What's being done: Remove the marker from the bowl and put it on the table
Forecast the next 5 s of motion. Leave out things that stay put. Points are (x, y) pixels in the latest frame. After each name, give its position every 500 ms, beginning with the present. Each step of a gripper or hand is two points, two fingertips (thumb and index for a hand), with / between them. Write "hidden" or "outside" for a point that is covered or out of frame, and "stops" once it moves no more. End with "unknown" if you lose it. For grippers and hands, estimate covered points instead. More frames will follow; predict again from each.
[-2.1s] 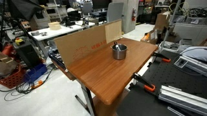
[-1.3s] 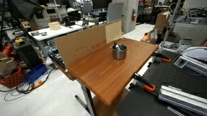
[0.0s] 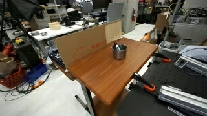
white VR controller: hidden hidden hidden hidden hidden hidden hidden (204, 24) (201, 28) (199, 30) (198, 32)
operator's hand: outside outside outside outside outside outside (206, 15)/(203, 17) (204, 22)/(200, 25) (201, 26)/(196, 30) (199, 28)/(194, 32) (198, 30)/(193, 34)
gripper: outside outside outside outside outside (124, 0)/(107, 1) (123, 17)/(108, 20) (122, 28)/(109, 31) (124, 36)/(111, 39) (124, 38)/(112, 41) (123, 42)/(112, 46)

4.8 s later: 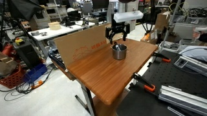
black and white marker: (119, 49) (119, 49) (119, 49) (119, 49) (118, 48) (117, 45) (117, 43) (117, 47) (115, 53) (113, 60) (111, 65)
white VR controller: (198, 32) (198, 33) (198, 33) (199, 32) (201, 28) (204, 23) (203, 22) (198, 26) (193, 30) (188, 35) (186, 38)
operator's hand: (199, 30)/(193, 34) (198, 30)/(193, 34) (199, 30)/(193, 34) (199, 30)/(194, 33) (202, 26)/(197, 29) (204, 22)/(199, 24) (202, 20)/(198, 23) (198, 25)/(192, 29) (193, 29)/(188, 34) (189, 34)/(184, 38) (187, 38)/(182, 42)
gripper: (124, 41)/(112, 44) (123, 43)/(112, 46) (121, 44)/(114, 46) (118, 44)/(115, 45) (117, 44)/(115, 45) (114, 39)/(112, 40) (115, 35)/(112, 36) (114, 39)/(112, 39) (113, 47)/(111, 48) (110, 54)/(107, 55) (109, 60)/(106, 62)

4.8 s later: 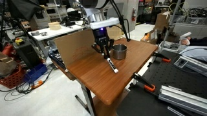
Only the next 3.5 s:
black and white marker: (112, 64) (111, 66) (111, 69) stops
white VR controller: (186, 38) (185, 39) (185, 39) (187, 35) (190, 30) (194, 26) hidden hidden
operator's hand: (188, 37)/(182, 41) (187, 38)/(182, 42) (187, 39)/(181, 43) (189, 34)/(183, 38) (191, 29)/(184, 32) (194, 25)/(185, 28) outside outside
gripper: (109, 58)/(107, 59) (109, 63)/(106, 64) (111, 62)/(103, 65) (111, 58)/(98, 64) (106, 55)/(93, 59) (102, 45)/(87, 48) stops

